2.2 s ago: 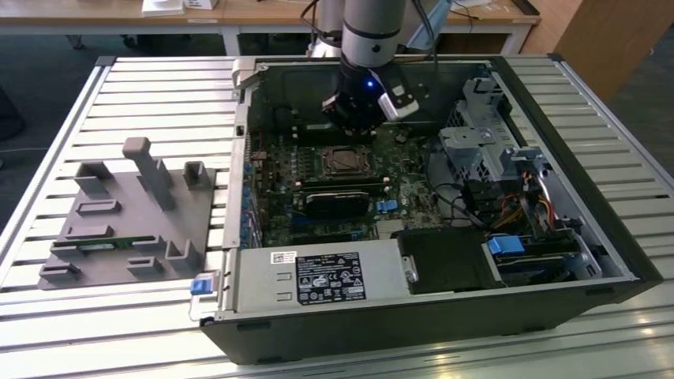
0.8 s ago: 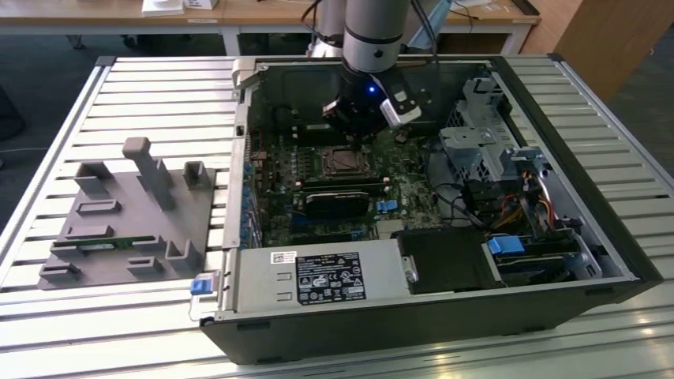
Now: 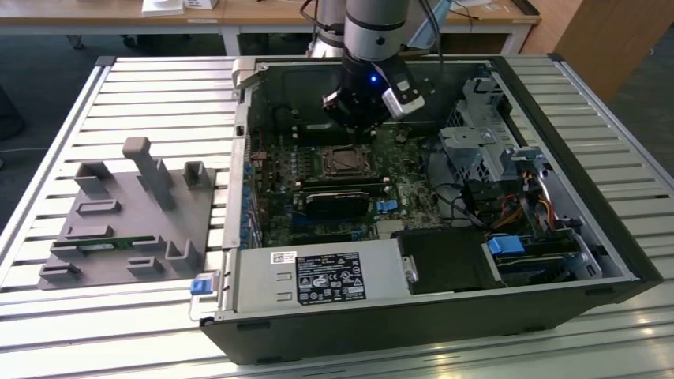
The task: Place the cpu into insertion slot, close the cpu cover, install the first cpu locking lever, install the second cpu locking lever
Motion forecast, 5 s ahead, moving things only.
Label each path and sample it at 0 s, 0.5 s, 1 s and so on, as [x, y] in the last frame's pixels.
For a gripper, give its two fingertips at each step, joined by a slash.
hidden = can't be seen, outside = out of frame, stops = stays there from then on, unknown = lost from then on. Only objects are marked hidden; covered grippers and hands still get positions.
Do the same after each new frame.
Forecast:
gripper: [356, 141]/[356, 141] [356, 143]/[356, 143] [357, 147]/[357, 147] [358, 150]/[357, 150] [359, 156]/[358, 156] [359, 155]/[358, 155] [358, 154]/[358, 154] [359, 157]/[359, 157] [359, 163]/[359, 163] [355, 165]/[354, 165] [346, 166]/[345, 166]

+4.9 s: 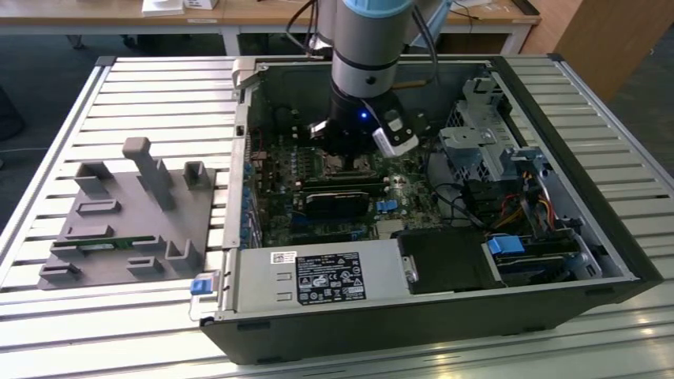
gripper: [347, 166]/[347, 166] [340, 167]/[340, 167] [338, 169]/[338, 169] [338, 170]/[337, 170] [338, 172]/[337, 172] [333, 173]/[333, 173] [330, 172]/[330, 173] [330, 173]/[330, 173] stops

